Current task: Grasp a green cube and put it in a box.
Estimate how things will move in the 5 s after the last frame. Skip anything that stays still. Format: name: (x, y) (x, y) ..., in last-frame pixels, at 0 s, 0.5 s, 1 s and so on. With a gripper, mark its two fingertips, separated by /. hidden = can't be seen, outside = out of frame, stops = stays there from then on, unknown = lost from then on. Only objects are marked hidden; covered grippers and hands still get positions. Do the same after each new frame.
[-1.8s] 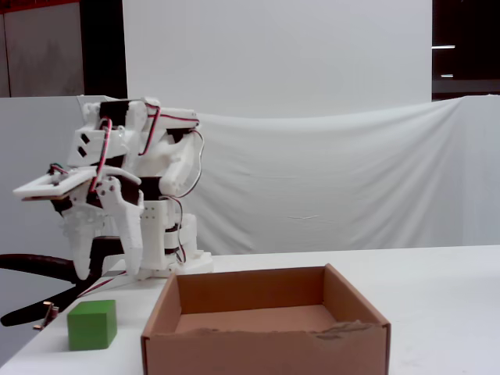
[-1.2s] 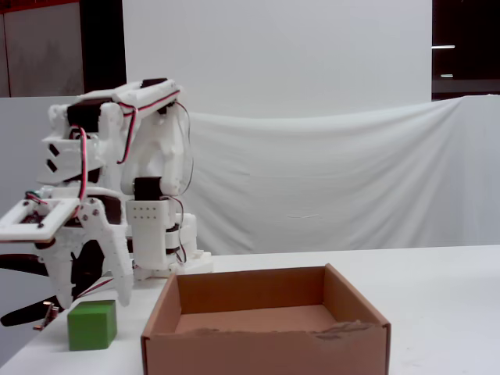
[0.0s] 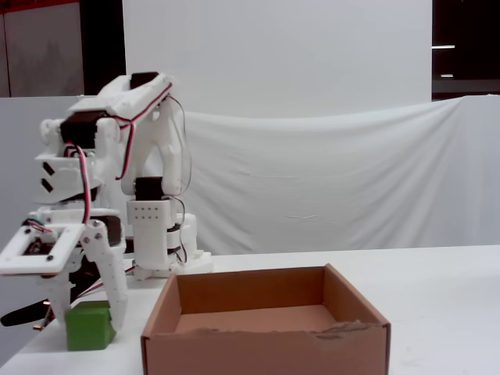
green cube: (91, 326) (107, 297) (124, 268) (153, 248) (195, 255) (217, 283) (223, 304) (227, 312) stops
gripper: (50, 352)/(68, 354) (49, 352)/(59, 353) (77, 316)/(87, 316) (131, 259)/(142, 259) (181, 272)/(193, 271) (204, 299)/(215, 297) (210, 331)/(221, 329) (215, 338)/(226, 336) (217, 342)/(237, 338) (181, 281)/(205, 278) (103, 268)/(120, 267)

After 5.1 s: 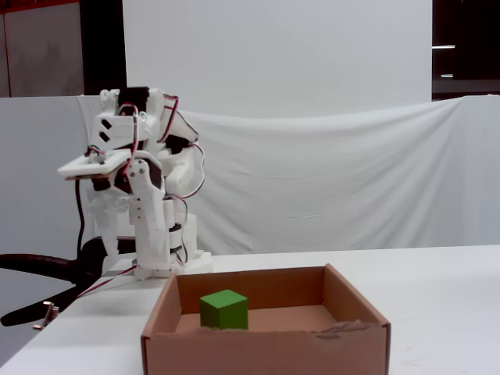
gripper: (105, 269)/(120, 269) (100, 289)/(112, 289) (97, 303)/(109, 304) stops

